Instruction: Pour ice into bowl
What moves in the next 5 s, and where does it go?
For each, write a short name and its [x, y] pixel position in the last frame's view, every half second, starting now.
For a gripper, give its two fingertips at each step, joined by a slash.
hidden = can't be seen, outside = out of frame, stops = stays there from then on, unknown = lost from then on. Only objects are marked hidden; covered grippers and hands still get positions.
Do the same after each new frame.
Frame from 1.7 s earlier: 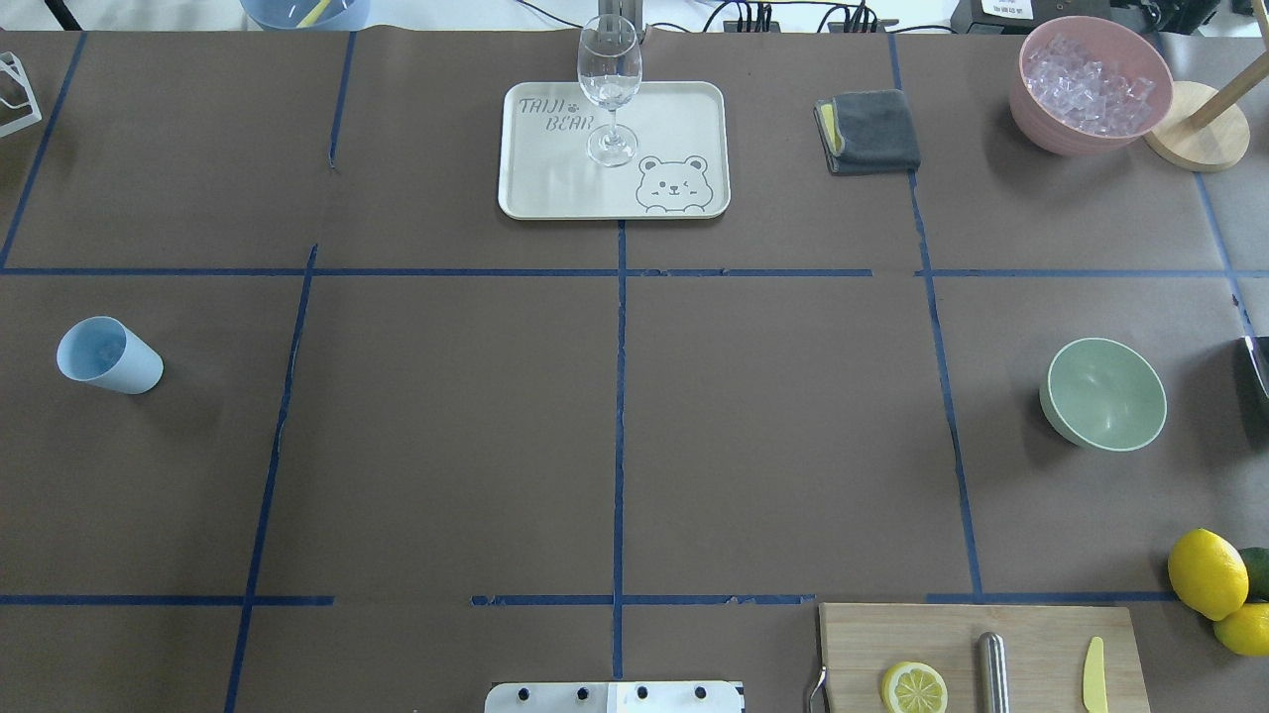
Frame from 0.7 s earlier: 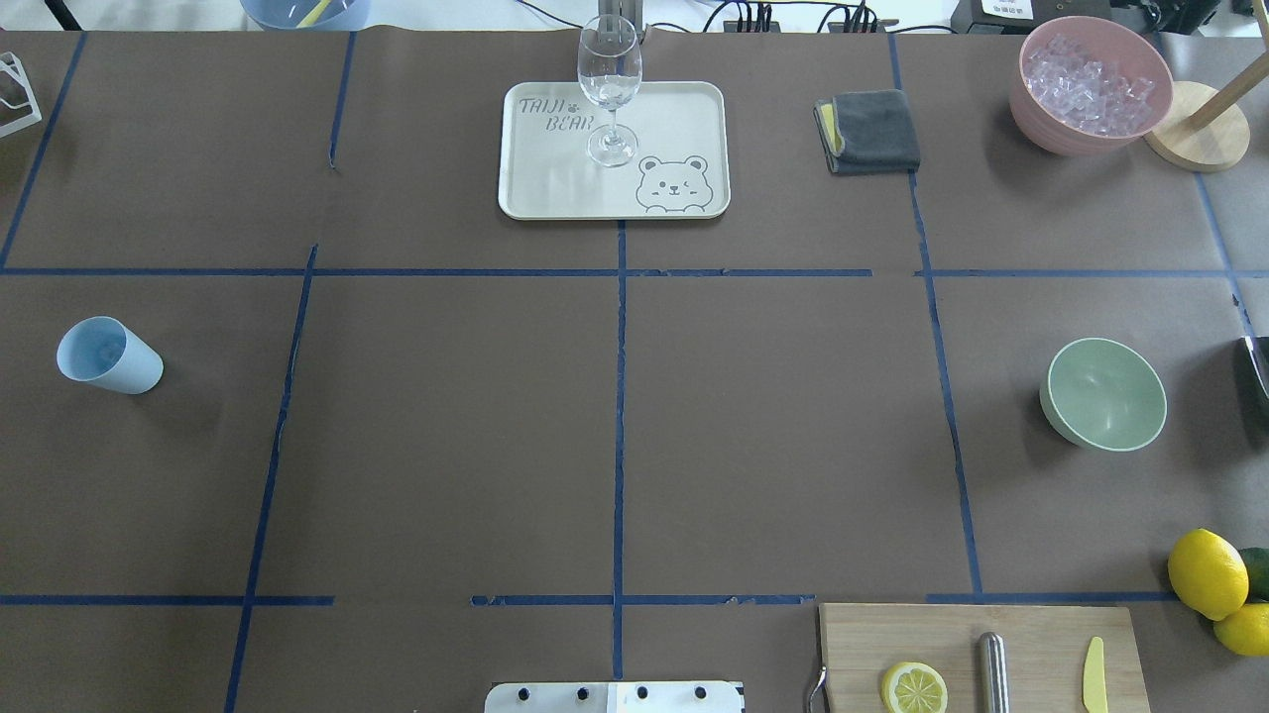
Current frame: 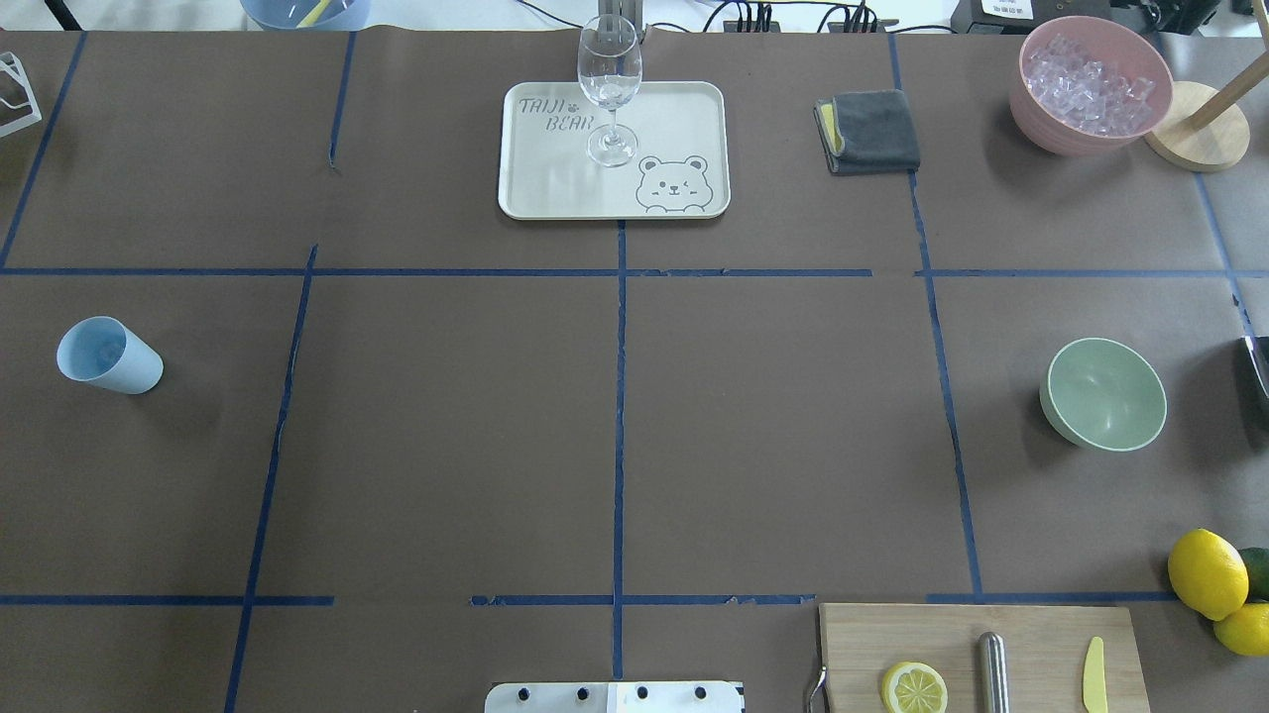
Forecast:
green bowl: [1103, 394] [1103, 394] [1103, 394] [1103, 394] [1101, 396] [1099, 399] [1078, 395] [979, 347] [808, 343] [644, 352] [582, 366]
robot's right gripper: outside outside [1194, 359]/[1256, 343] [1122, 390]/[1185, 379] [1120, 399]/[1172, 390] [1134, 394]/[1149, 391] [1119, 385]/[1122, 385] [1032, 345]/[1035, 345] [863, 330]/[866, 331] [691, 359]/[695, 360] [638, 373]/[642, 374]

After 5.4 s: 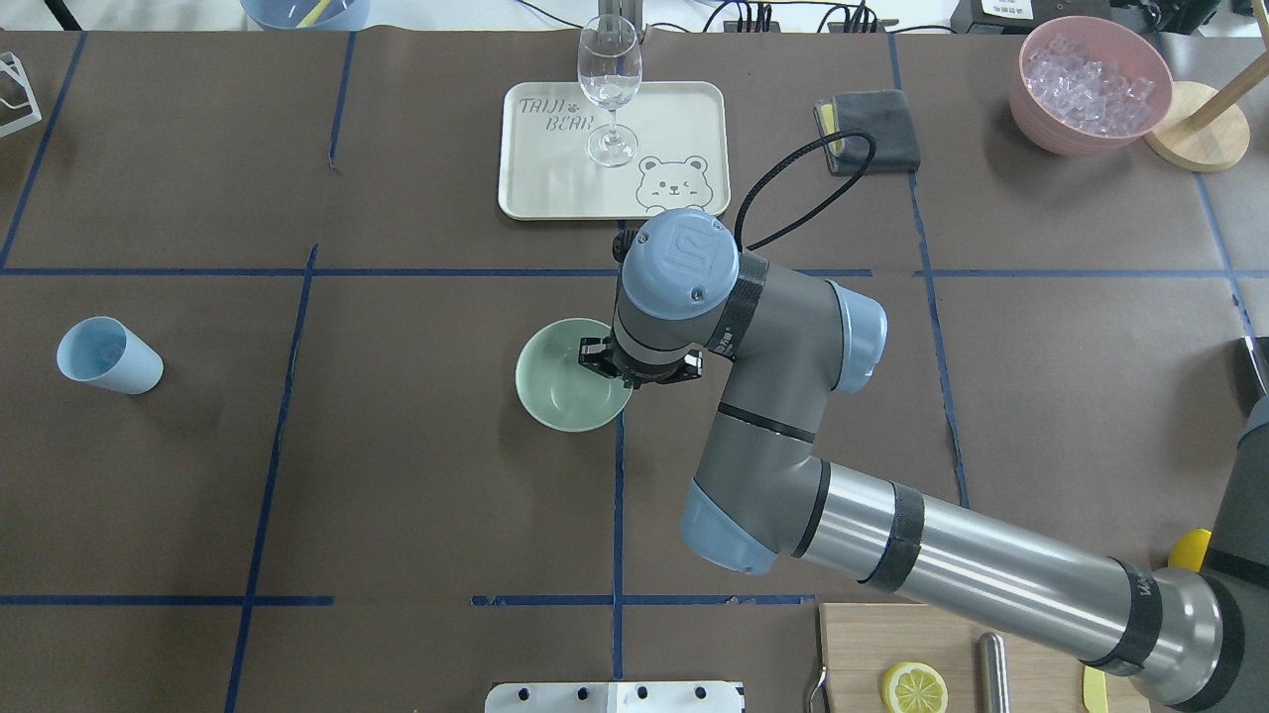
robot's left gripper: outside outside outside outside outside outside outside outside outside/[48, 279] outside/[76, 336] [12, 355]/[91, 360]
robot's right gripper: [629, 380]/[632, 381] [617, 386]/[621, 387] [606, 366]/[645, 370] [718, 261]/[794, 260] [929, 210]/[1001, 196] [1207, 229]/outside outside outside outside stops

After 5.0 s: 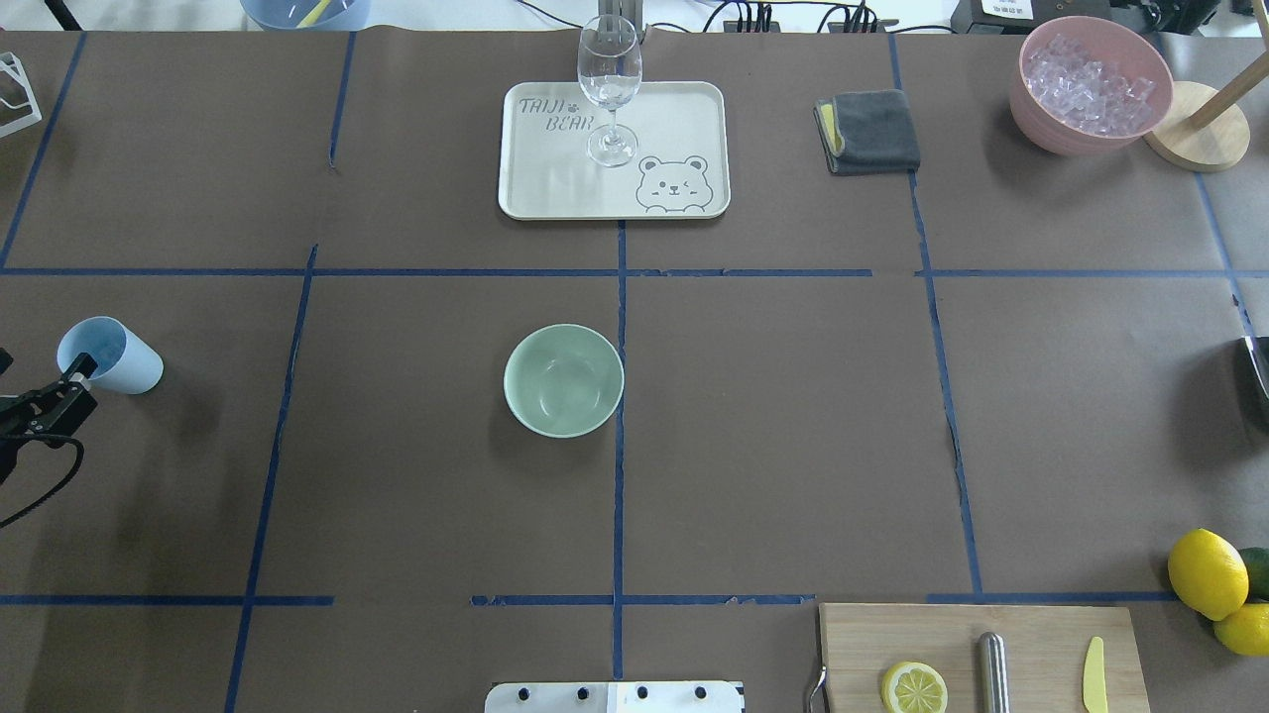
light blue cup: [109, 355] [109, 355] [109, 355] [106, 353] [100, 349] [99, 348] [97, 341] [106, 334] [115, 327] [199, 304] [282, 282]
robot's left gripper: [9, 353]/[89, 359] [53, 368]/[130, 374] [67, 374]/[143, 380] [82, 376]/[157, 382] [64, 361]/[141, 366] [76, 356]/[150, 361] [84, 342]/[158, 346] [104, 337]/[173, 340] [121, 327]/[173, 328] [152, 302]/[207, 313] [272, 276]/[323, 297]

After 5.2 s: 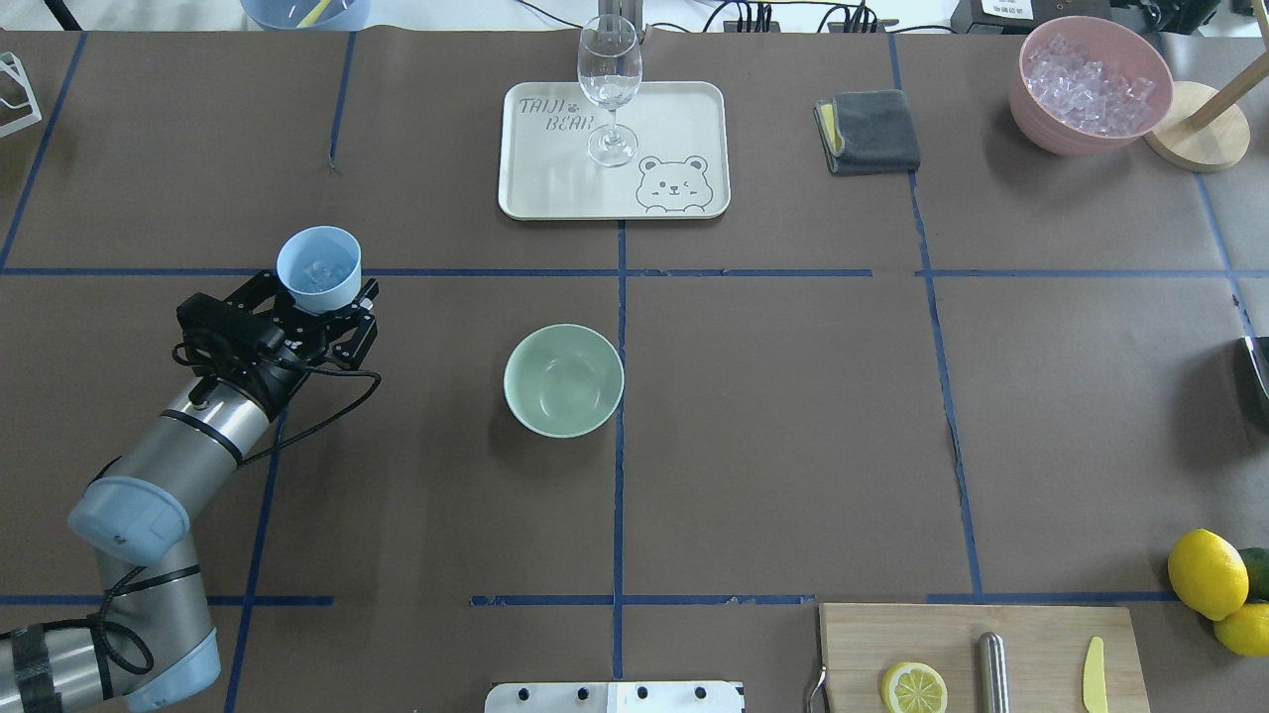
light blue cup: [321, 271] [401, 278] [474, 295] [495, 316] [490, 315] [491, 326] [500, 344] [500, 349] [494, 306] [467, 256] [335, 240]
small portion of ice cubes: [321, 275] [400, 282] [472, 301] [499, 325] hidden hidden [567, 389] stops
robot's left gripper: [324, 261]/[375, 284] [398, 251]/[448, 281] [447, 262]/[484, 302] [475, 268]/[490, 311] [475, 262]/[477, 301] [482, 266]/[470, 298] [501, 300]/[483, 329] [500, 300]/[481, 328] [491, 259]/[481, 293] [454, 196]/[466, 243] [327, 198]/[364, 248]

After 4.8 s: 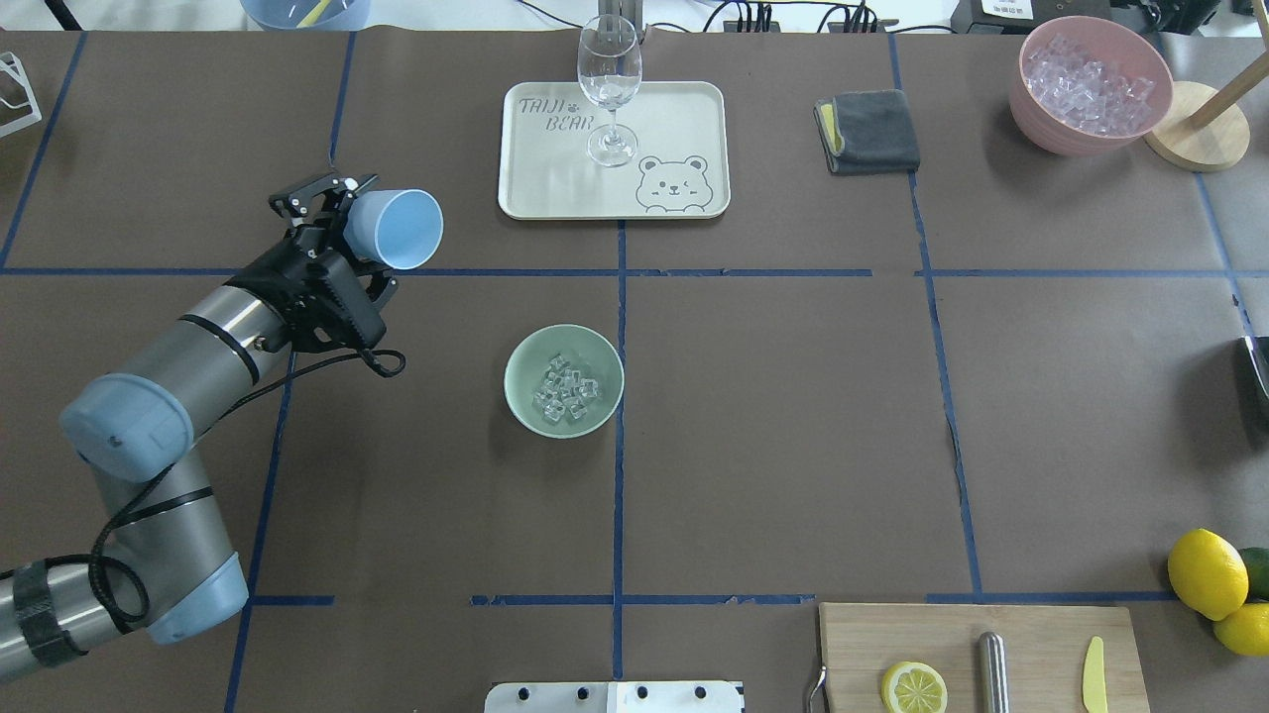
light blue cup: [395, 228] [228, 264] [83, 292] [8, 286] [35, 311] [75, 350] [90, 366] stops
robot's left gripper: [377, 184]/[404, 236] [217, 239]/[265, 282] [90, 293]/[142, 315] [27, 294]/[77, 295] [53, 310]/[102, 309] [98, 351]/[147, 353] [104, 366]/[153, 368] [104, 367]/[153, 370] [92, 369]/[160, 373] [74, 360]/[145, 361] [59, 351]/[130, 353]

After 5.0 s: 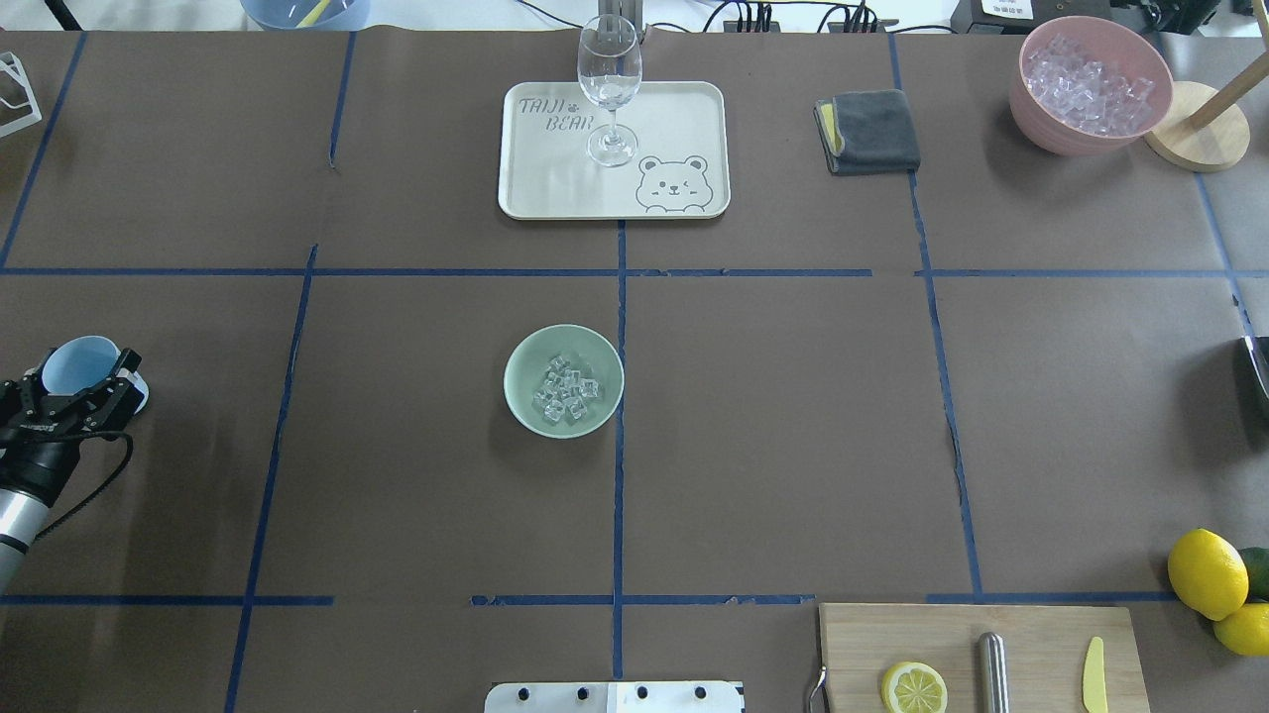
robot's left gripper: [62, 352]/[132, 353] [32, 333]/[107, 340] [16, 278]/[95, 301] outside/[37, 237] outside outside outside outside outside outside outside
robot's right gripper: outside outside outside outside outside outside outside [1217, 238]/outside [982, 257]/[1058, 250] [754, 336]/[838, 331] [628, 374]/[702, 370]

